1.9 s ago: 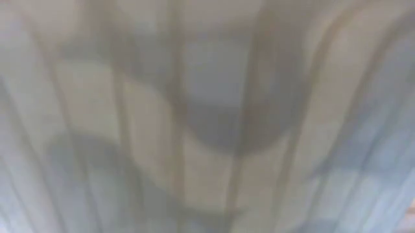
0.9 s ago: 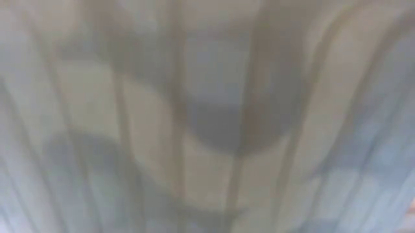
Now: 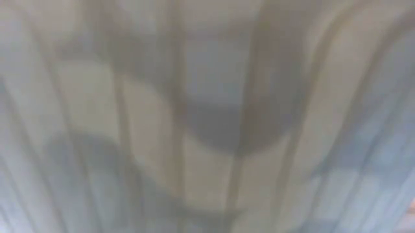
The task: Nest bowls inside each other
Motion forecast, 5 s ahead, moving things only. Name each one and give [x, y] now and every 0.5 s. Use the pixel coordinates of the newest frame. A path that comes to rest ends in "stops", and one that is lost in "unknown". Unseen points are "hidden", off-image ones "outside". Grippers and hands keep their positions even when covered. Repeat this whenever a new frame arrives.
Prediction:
white paper bowl with blue pattern: [211, 110] [211, 110] [211, 110] [211, 110] [211, 110] [210, 120] stops

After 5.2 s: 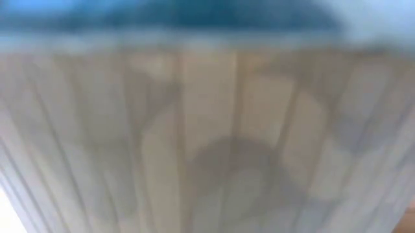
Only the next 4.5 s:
white paper bowl with blue pattern: [210, 123] [213, 118] [209, 116] [209, 116] [209, 116] [209, 116] [209, 116] [209, 116] [229, 85] [259, 39]

